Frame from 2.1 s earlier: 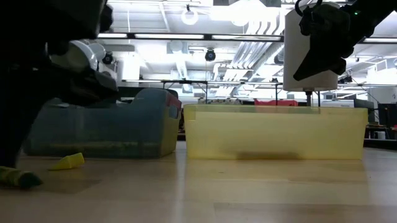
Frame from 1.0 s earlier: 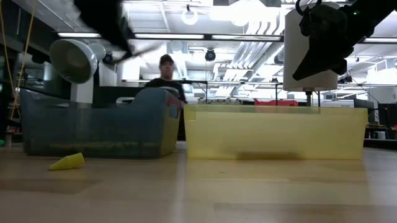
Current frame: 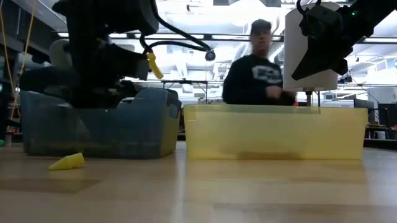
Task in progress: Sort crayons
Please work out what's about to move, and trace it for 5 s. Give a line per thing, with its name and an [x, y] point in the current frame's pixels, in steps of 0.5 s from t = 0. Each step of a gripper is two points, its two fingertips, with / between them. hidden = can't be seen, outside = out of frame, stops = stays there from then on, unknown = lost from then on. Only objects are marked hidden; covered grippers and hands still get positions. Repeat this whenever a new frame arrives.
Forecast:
robot's left gripper: [105, 139]/[105, 139] [106, 142]/[106, 142] [106, 142]/[102, 143] [121, 94]/[107, 93] outside outside outside outside outside [30, 138]/[29, 138] [158, 8]/[158, 8]

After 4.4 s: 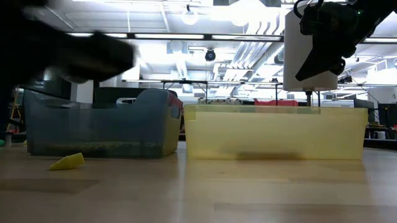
dark-tipped crayon with yellow wrapper: hidden hidden [128, 11] [120, 52] [110, 103] [102, 145] stops
robot's left gripper: outside [155, 20]/[155, 20] [139, 2]/[139, 2] [136, 80]/[136, 80] [105, 132]/[105, 132] [109, 140]/[109, 140] [114, 137]/[103, 140] [127, 87]/[117, 85] outside outside [96, 7]/[96, 7]
robot's right gripper: [298, 79]/[298, 79] [298, 80]/[298, 80] [298, 80]/[298, 80] [297, 79]/[297, 79] [297, 79]/[297, 79] [297, 79]/[297, 79] [297, 79]/[297, 79] [296, 79]/[296, 79] [291, 73]/[291, 73] [278, 55]/[278, 55] [290, 35]/[290, 35]

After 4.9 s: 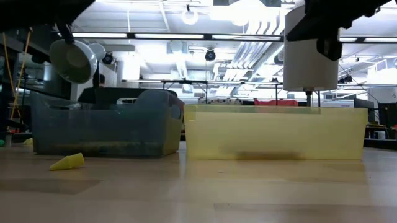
robot's left gripper: [94, 0]/[94, 0] [102, 26]/[102, 26] [103, 30]/[103, 30] [103, 32]/[103, 32] [104, 53]/[104, 53] stops
robot's right gripper: [286, 40]/[286, 40] [299, 23]/[299, 23] [317, 19]/[317, 19] [313, 47]/[313, 47] [313, 56]/[313, 56] [315, 47]/[315, 47] stops

